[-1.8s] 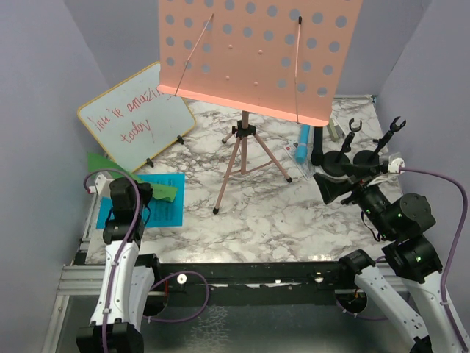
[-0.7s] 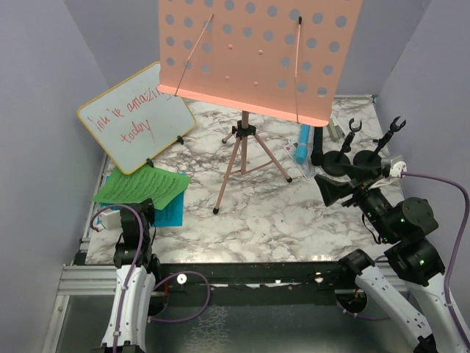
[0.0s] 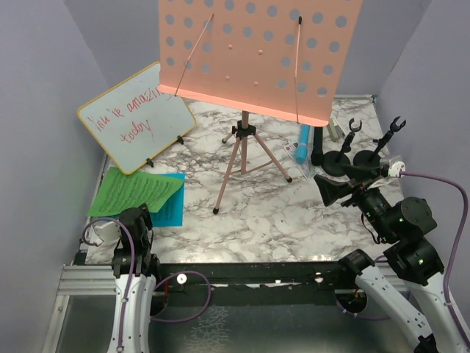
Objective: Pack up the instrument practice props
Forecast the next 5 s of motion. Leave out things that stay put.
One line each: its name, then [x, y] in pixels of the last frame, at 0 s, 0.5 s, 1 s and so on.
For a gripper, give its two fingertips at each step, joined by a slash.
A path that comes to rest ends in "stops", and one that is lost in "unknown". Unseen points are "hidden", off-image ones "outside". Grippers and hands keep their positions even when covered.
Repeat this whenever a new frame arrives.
green sheet music page: [134, 192] [140, 191] [143, 190] [144, 192] [145, 194] [145, 194] [145, 194] [145, 194] [144, 195] [142, 198] [140, 201]
robot's left gripper: [143, 205]/[143, 205] [148, 203]/[148, 203] [155, 206]/[154, 201] [165, 212]/[164, 204] [160, 217]/[163, 206] [157, 191]/[163, 181] [159, 161]/[171, 153] [163, 159]/[176, 151] [163, 164]/[175, 156] [156, 173]/[167, 163] [162, 163]/[175, 153]
robot's right gripper: [316, 174]/[341, 164] [316, 174]/[342, 164] [317, 174]/[343, 164] [318, 174]/[344, 164] [317, 175]/[343, 164] [315, 175]/[341, 164] [313, 175]/[339, 164] [311, 176]/[337, 165] [311, 176]/[337, 165] [311, 177]/[337, 165] [306, 176]/[332, 165]

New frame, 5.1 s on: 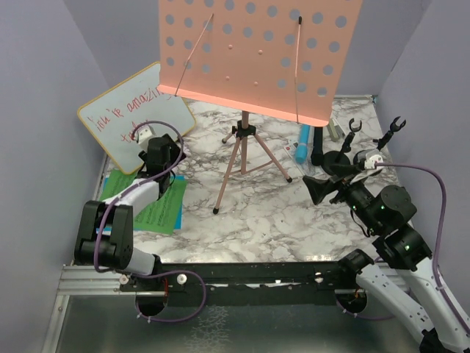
pink tripod music stand: [254, 77] [254, 77] [254, 77] [254, 77] [262, 81] [270, 85] stops
robot's left gripper: [165, 158]/[179, 148] [200, 153]/[214, 151] [220, 177]/[233, 178] [225, 186]/[239, 189] [244, 200]/[257, 206] [254, 200]/[267, 208] [223, 170]/[243, 179] [218, 153]/[238, 166] [228, 143]/[246, 165] [236, 137]/[251, 159] [248, 139]/[254, 152]
robot's right gripper: [304, 176]/[329, 164] [280, 172]/[301, 161] [268, 175]/[287, 163] [267, 177]/[285, 165] [269, 178]/[287, 165] [269, 177]/[287, 165] [271, 164]/[288, 147] [259, 144]/[274, 127] [255, 138]/[264, 126] [253, 134]/[257, 128] [253, 135]/[257, 129]

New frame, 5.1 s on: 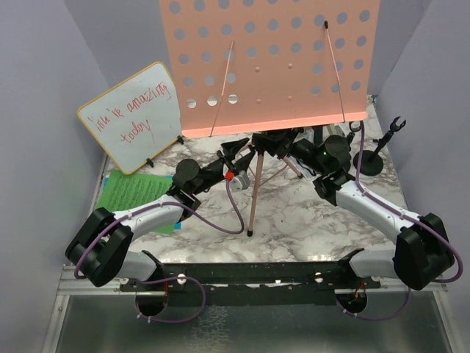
robot's left gripper: [250, 140]/[255, 151] [252, 143]/[255, 150] [252, 143]/[255, 151] [254, 146]/[255, 149] [254, 145]/[257, 148] [255, 144]/[256, 144] [255, 145]/[255, 143] [238, 143]/[243, 140] [226, 144]/[237, 157] [244, 144]/[250, 162] [252, 138]/[255, 152]

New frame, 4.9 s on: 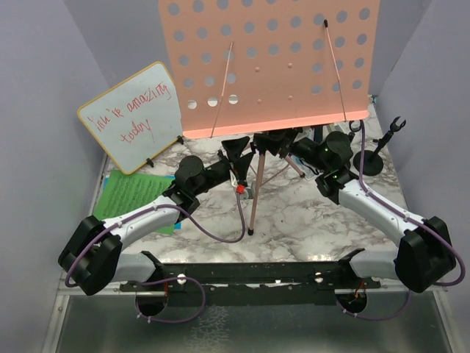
pink tripod music stand: [269, 85] [268, 85] [268, 85] [266, 84] [264, 83] [261, 83] [255, 85] stops
robot's left gripper: [250, 139]/[254, 153] [254, 143]/[256, 150] [254, 144]/[256, 150] [256, 143]/[258, 150] [256, 144]/[260, 147] [251, 145]/[255, 144] [247, 143]/[253, 142] [243, 145]/[244, 144] [245, 145]/[245, 143] [228, 146]/[236, 149] [225, 145]/[237, 162]

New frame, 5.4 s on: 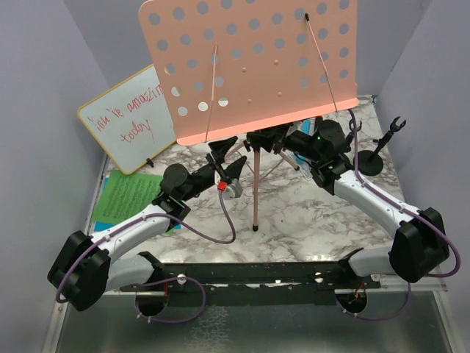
robot's left gripper: [238, 138]/[247, 156] [248, 139]/[252, 150] [250, 144]/[251, 147] [250, 142]/[253, 144] [250, 140]/[250, 138] [240, 139]/[244, 133] [221, 140]/[237, 150] [232, 140]/[242, 161] [244, 137]/[248, 150] [248, 142]/[249, 144] [248, 143]/[248, 143]

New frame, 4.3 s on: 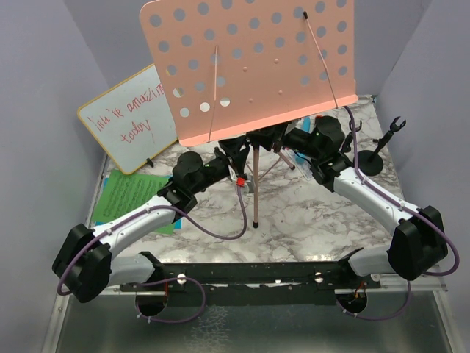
pink tripod music stand: [254, 84] [254, 83] [253, 83] [252, 84] [252, 84] [252, 84] [252, 84] [251, 84] [250, 84] [248, 85] [242, 87]
robot's left gripper: [246, 138]/[249, 148] [248, 143]/[249, 143] [246, 143]/[246, 143] [246, 143]/[246, 141] [227, 144]/[235, 138] [212, 145]/[230, 158] [231, 145]/[240, 166] [242, 137]/[247, 153] [247, 141]/[248, 145] [246, 143]/[248, 145] [243, 145]/[243, 143]

